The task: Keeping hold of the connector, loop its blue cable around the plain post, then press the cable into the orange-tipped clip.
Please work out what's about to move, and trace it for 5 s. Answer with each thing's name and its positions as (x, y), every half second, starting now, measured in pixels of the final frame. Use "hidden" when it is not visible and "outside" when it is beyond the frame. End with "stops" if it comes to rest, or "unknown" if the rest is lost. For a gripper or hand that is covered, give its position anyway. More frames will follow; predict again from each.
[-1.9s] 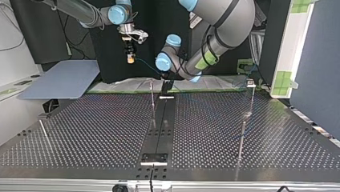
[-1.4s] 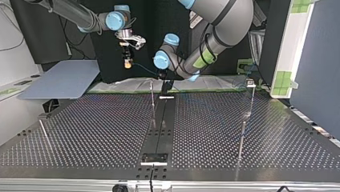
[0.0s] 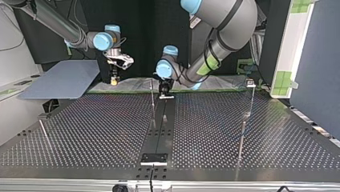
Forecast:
robot's left gripper: (163, 97) (165, 99) (166, 98) (167, 97) (169, 94) (165, 87) (158, 69) (165, 59) (171, 59) (160, 65) (158, 65)

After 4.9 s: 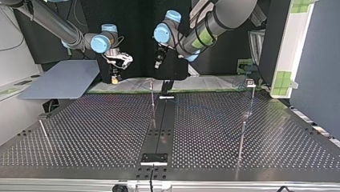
blue cable with connector: (197, 106) (197, 106) (197, 106) (197, 106) (197, 106) (197, 106) (198, 106) (201, 107) (205, 104) (208, 101) (207, 102)
robot's left gripper: (158, 65) (162, 65) (159, 71) (151, 73) (156, 72) (157, 72) (162, 68) (170, 61) (171, 61) (172, 62) (172, 60)
robot's right gripper: (116, 80) (117, 80) (117, 80) (117, 80) (117, 80) (117, 80) (119, 76) (129, 72) (133, 70) (136, 71) (136, 67)

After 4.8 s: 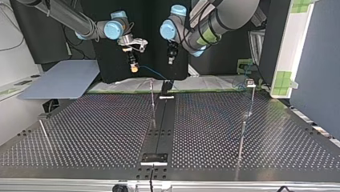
robot's left gripper: (172, 61) (171, 61) (170, 68) (169, 80) (165, 95) (168, 88) (174, 79) (179, 78) (171, 75) (176, 74) (178, 71)
robot's right gripper: (135, 68) (138, 65) (141, 67) (143, 65) (143, 62) (144, 60) (146, 60) stops

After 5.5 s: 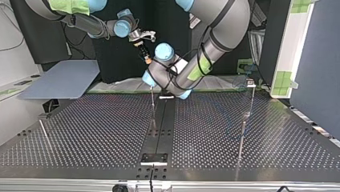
blue cable with connector: (212, 101) (212, 99) (214, 98) (214, 96) (215, 94) (216, 92) (216, 91) (217, 89) (217, 87) stops
robot's left gripper: (174, 66) (174, 67) (175, 68) (178, 66) (180, 64) (181, 66) (179, 70) (177, 74) (175, 68) (174, 69) (171, 76)
robot's right gripper: (149, 60) (149, 60) (149, 60) (149, 60) (149, 60) (149, 60) (148, 61) (145, 64) (142, 66) (139, 70) (134, 72)

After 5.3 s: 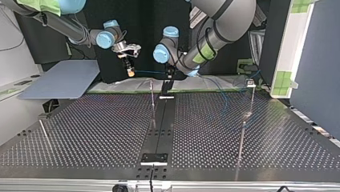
blue cable with connector: (216, 85) (214, 86) (210, 90) (209, 91) (208, 91) (210, 89) (209, 89) (208, 90) (207, 91) (206, 93) (204, 95)
robot's left gripper: (170, 77) (167, 79) (167, 77) (166, 78) (167, 77) (163, 77) (161, 78) (162, 81) (163, 84) (162, 85) (165, 91)
robot's right gripper: (132, 73) (129, 74) (126, 76) (124, 77) (124, 77) (123, 77) (121, 79) (121, 80) (120, 81) (119, 82) (117, 84)

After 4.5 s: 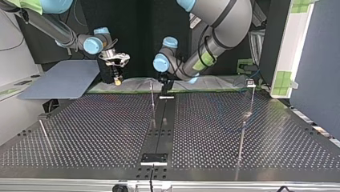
blue cable with connector: (206, 93) (204, 95) (203, 98) (202, 101) (201, 103) (201, 102) (201, 101) (202, 97) stops
robot's left gripper: (162, 85) (165, 91) (167, 97) (169, 101) (171, 101) (169, 100) (170, 97) (164, 90) (161, 86) (158, 77) (155, 78)
robot's right gripper: (119, 82) (117, 84) (115, 88) (113, 91) stops

